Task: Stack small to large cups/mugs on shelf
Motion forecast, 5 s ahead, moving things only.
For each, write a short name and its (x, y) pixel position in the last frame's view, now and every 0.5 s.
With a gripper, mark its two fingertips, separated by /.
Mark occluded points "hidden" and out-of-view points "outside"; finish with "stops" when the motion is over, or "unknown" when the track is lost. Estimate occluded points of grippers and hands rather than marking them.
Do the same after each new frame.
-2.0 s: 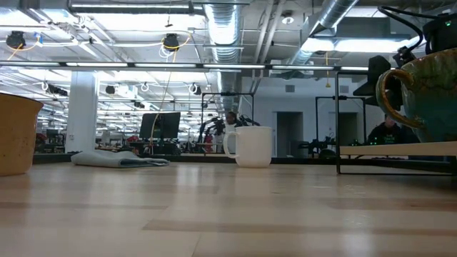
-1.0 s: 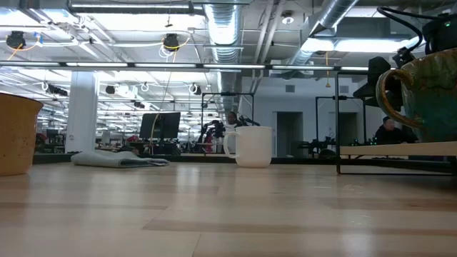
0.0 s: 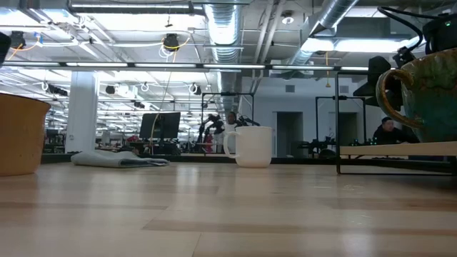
orange-yellow speckled mug: (6, 134) (8, 134) (9, 134) (14, 134) (33, 135) (53, 136) (156, 125) (258, 69) (308, 0) (378, 0) (441, 2)
robot's left gripper: outside outside outside outside outside (12, 126)/(21, 128) (130, 127)/(136, 125) (229, 72)/(234, 62) outside outside outside
robot's right gripper: (357, 95)/(369, 103) (357, 95)/(369, 103) (357, 95)/(369, 103) (357, 95)/(369, 103) (357, 95)/(369, 103) (357, 95)/(369, 103) (357, 95)/(369, 103) (358, 99)/(369, 107) (358, 100)/(369, 108) (357, 104)/(369, 111) (357, 104)/(369, 112)

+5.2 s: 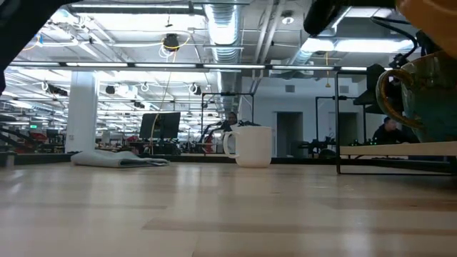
orange-yellow speckled mug: (456, 4) (456, 1) (456, 38) (456, 62) (456, 66) (456, 66) hidden hidden hidden (456, 84) (456, 84)
robot's left gripper: outside outside outside (456, 49)/outside outside outside outside outside outside outside outside

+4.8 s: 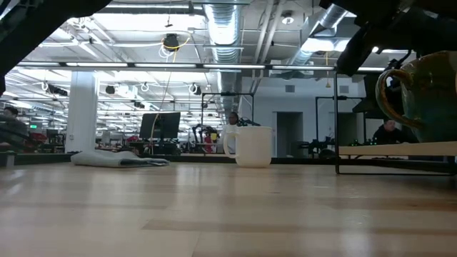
robot's left gripper: outside (453, 68)/outside outside outside (359, 39)/(371, 31) outside outside outside (206, 23)/(210, 22) (195, 81)/(200, 78) (186, 93)/(191, 92)

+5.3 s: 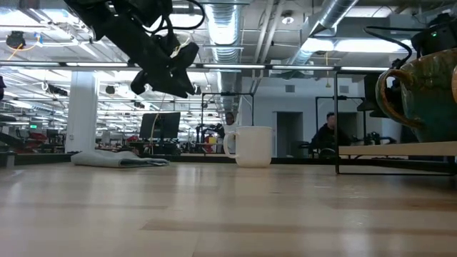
white mug: (251, 146) (251, 146) (251, 146) (251, 146) (251, 146) (251, 146) (254, 146) (257, 146) stops
robot's left gripper: (189, 97)/(195, 94) (189, 99)/(200, 94) (191, 100)/(202, 92) (203, 97)/(209, 91) (228, 123)/(236, 120) (223, 130)/(232, 130) (225, 132)/(234, 131) (233, 136)/(241, 134) (244, 138)/(252, 137) (244, 147)/(248, 146) (244, 147)/(247, 146)

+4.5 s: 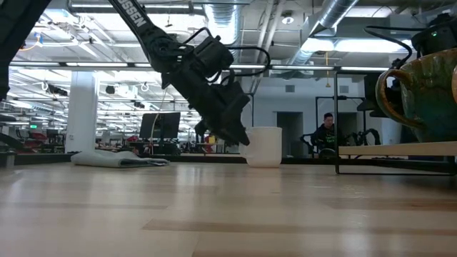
white mug: (263, 146) (261, 146) (253, 144) (248, 139) (265, 107) (293, 61) (304, 34) (313, 11) hidden hidden hidden
robot's left gripper: (244, 147)/(248, 146) (244, 147)/(247, 146) (248, 148)/(250, 147) (264, 140)/(264, 140) (286, 98)/(286, 98) (324, 3)/(324, 3) outside outside outside outside outside

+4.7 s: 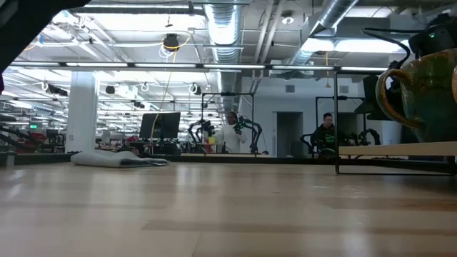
white mug: hidden hidden hidden (438, 99) (443, 121) (441, 126) (434, 125) stops
robot's left gripper: outside outside (350, 33)/(350, 33) (355, 113)/(355, 113) (360, 128)/(344, 119) (360, 139)/(346, 128) (347, 158)/(302, 118) (252, 188)/(209, 144) (187, 99)/(170, 65) outside (192, 3)/outside

